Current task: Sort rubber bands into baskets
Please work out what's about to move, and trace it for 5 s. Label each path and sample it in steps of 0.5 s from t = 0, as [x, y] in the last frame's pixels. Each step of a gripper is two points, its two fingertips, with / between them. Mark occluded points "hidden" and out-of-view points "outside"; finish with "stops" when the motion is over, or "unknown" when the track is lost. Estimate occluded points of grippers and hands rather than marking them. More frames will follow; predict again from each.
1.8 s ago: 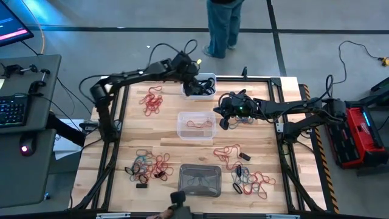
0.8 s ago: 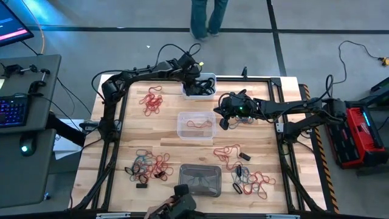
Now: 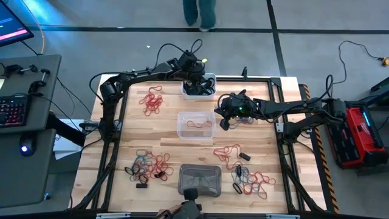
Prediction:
robot's left gripper: [205, 80]/[205, 80] [208, 76]/[209, 76] [199, 78]/[199, 78] [184, 90]/[184, 90] [169, 120]/[169, 120] [156, 142]/[156, 142] [148, 155]/[147, 158] [139, 166]/[137, 171] [130, 172]/[128, 177] [130, 169]/[127, 174] [127, 174]/[127, 174]

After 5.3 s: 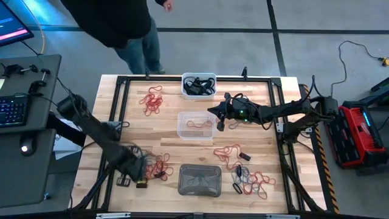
black rubber band: hidden [165, 138] [185, 111] [201, 89] stops
robot's left gripper: [131, 170]/[131, 170] [164, 139]/[164, 139] [185, 103]/[185, 103] [197, 85]/[197, 85] [197, 84]/[197, 86] [199, 87]/[199, 87] [205, 90]/[205, 90] [193, 104]/[193, 104] [175, 127]/[175, 127] [166, 144]/[166, 144] [148, 167]/[148, 167]

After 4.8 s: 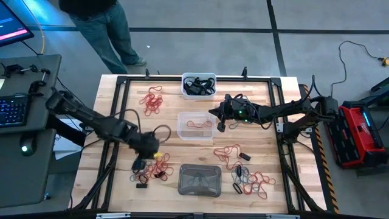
robot's left gripper: [154, 159]/[154, 159] [139, 175]/[139, 175] [136, 171]/[136, 171] [134, 165]/[134, 165] [136, 163]/[136, 163] [137, 164]/[137, 165] [137, 163]/[137, 165] [138, 166]/[138, 166] [137, 167]/[137, 167] [136, 167]/[135, 168] [142, 165]/[142, 166]

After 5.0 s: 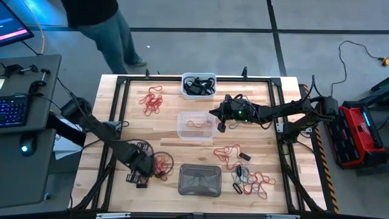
black rubber band: hidden [166, 144] [185, 102] [198, 87] stops
robot's left gripper: [142, 165]/[142, 166] [164, 139]/[164, 139] [183, 97]/[183, 97] [194, 80]/[194, 80] [195, 79]/[195, 80] [196, 79]/[196, 80] [204, 80]/[204, 80] [198, 89]/[198, 89] [180, 117]/[180, 117] [164, 147]/[164, 147] [159, 167]/[158, 169]

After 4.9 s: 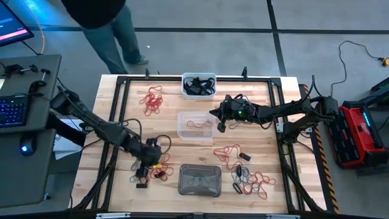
black rubber band: [160, 175] [160, 175] [160, 175] [161, 167] [172, 140] [183, 111] [191, 91] [191, 87] stops
robot's left gripper: [158, 164]/[158, 165] [157, 174]/[157, 179] [158, 172]/[158, 177] [157, 173]/[157, 173] [171, 142]/[171, 142] [185, 101]/[185, 101] [190, 87]/[190, 87] [189, 85]/[189, 86] [190, 86]/[191, 88] [198, 92]/[198, 92] [184, 113]/[184, 113]

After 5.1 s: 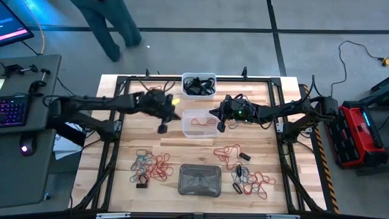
black rubber band: [142, 186] [142, 186] [142, 186] [142, 186] [142, 186] [143, 186] [144, 184] [165, 149] [181, 106] [191, 85] [198, 85]
robot's left gripper: [181, 119]/[181, 119] [161, 151]/[161, 151] [146, 173]/[146, 173] [136, 187]/[136, 190] [136, 182]/[136, 187] [139, 181]/[139, 184] [140, 184]/[140, 184] [164, 146]/[164, 146] [177, 103]/[177, 103] [188, 85]/[188, 85] [192, 81]/[192, 82]

